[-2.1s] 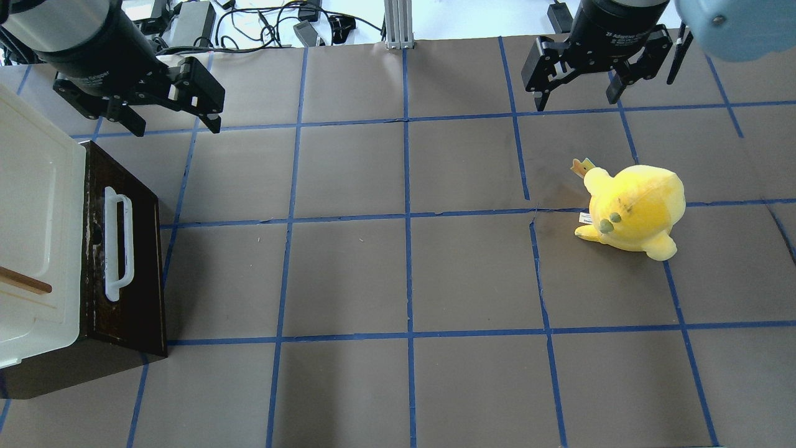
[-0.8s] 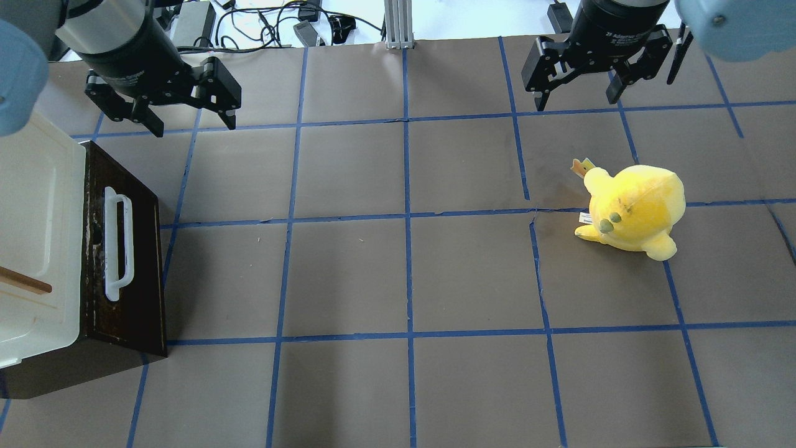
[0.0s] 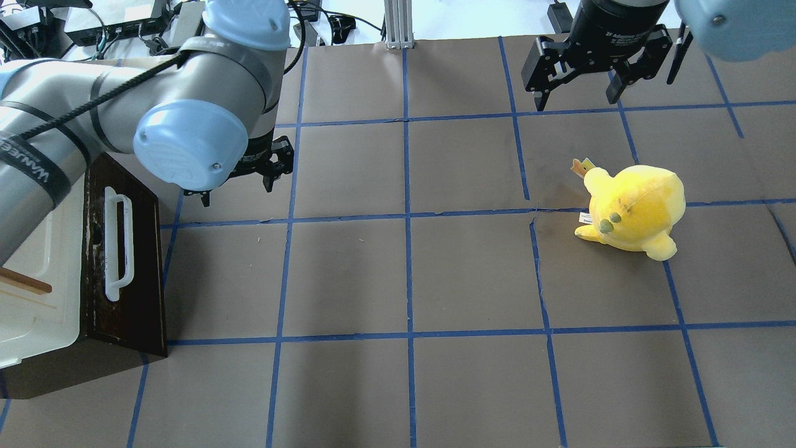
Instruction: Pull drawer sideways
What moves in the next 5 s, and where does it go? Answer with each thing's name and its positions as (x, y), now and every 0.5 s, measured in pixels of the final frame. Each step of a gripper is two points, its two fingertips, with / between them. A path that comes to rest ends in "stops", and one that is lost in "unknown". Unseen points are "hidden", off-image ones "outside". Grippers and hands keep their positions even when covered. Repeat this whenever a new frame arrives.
robot's left gripper: (209, 201)/(266, 188) (173, 221)/(226, 220) (149, 222)/(197, 230) (117, 230)/(165, 241) (111, 221)/(156, 237) (116, 224)/(158, 241) (113, 220)/(149, 238) (112, 221)/(144, 239) (111, 221)/(137, 237) (115, 225)/(132, 235) (119, 228)/(128, 233)

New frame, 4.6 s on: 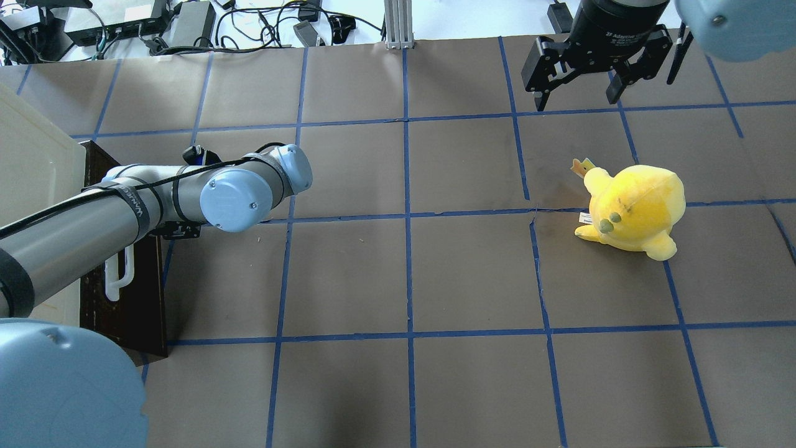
dark wooden drawer with white handle: (109, 248) (109, 248) (110, 248) (112, 247) (115, 246) (118, 245) (123, 245) (127, 245) (131, 245) (127, 246) (124, 246)
robot's left gripper: (115, 225)/(131, 234) (119, 228)/(128, 233) (119, 225)/(128, 230) (121, 223)/(130, 228) (126, 220)/(135, 226) (136, 217)/(145, 223) (144, 217)/(153, 222) (154, 215)/(163, 221) (156, 215)/(165, 220) (155, 212)/(168, 220) (154, 210)/(174, 223)

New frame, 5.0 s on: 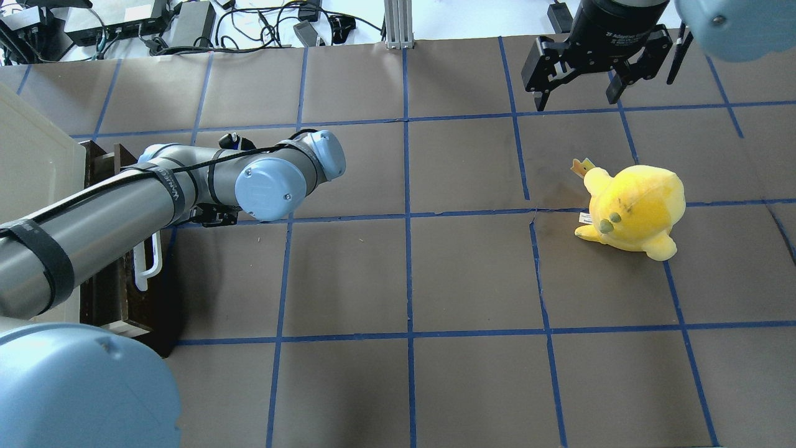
robot's left gripper: (154, 210)/(174, 222) (154, 210)/(176, 225) (152, 205)/(173, 220) (151, 207)/(171, 222) (147, 208)/(168, 224) (143, 211)/(161, 224) (142, 212)/(158, 224) (141, 211)/(158, 224) (139, 208)/(155, 221) stops

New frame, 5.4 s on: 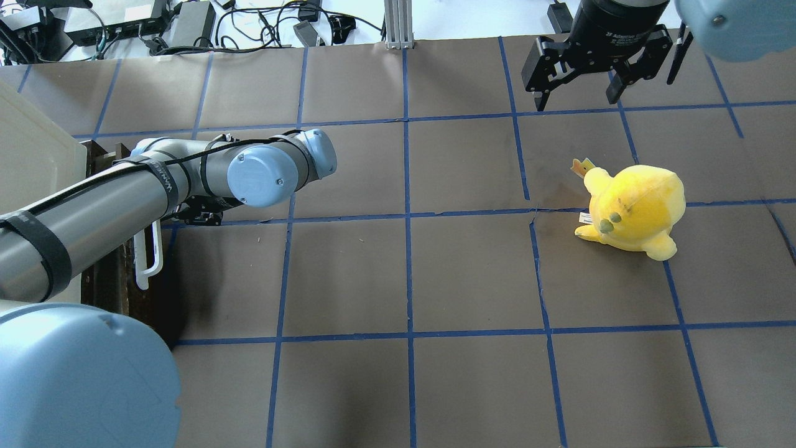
robot's left gripper: (145, 210)/(155, 218) (146, 209)/(156, 217) (152, 207)/(162, 215) (160, 205)/(170, 212) (169, 203)/(179, 211) (177, 205)/(187, 212) (180, 203)/(191, 212) (176, 192)/(208, 216) (194, 170)/(241, 195) (196, 154)/(255, 172) (183, 148)/(250, 152)

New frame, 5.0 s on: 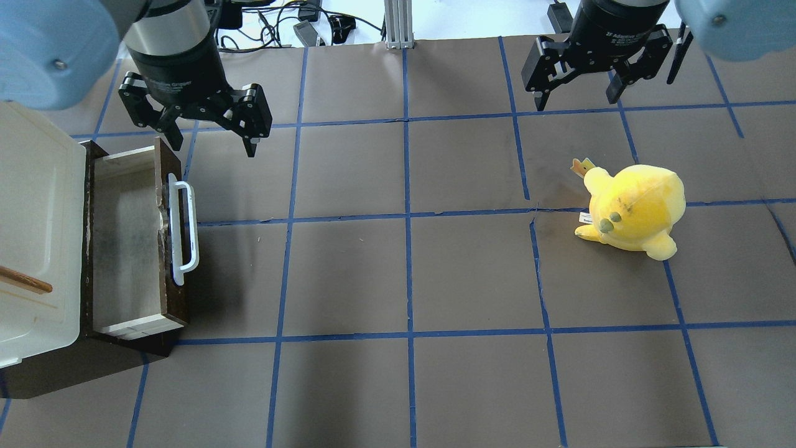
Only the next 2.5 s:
robot's left gripper: (184, 148)/(252, 153) (167, 132)/(234, 133) (166, 124)/(228, 128) (152, 117)/(216, 121) stops

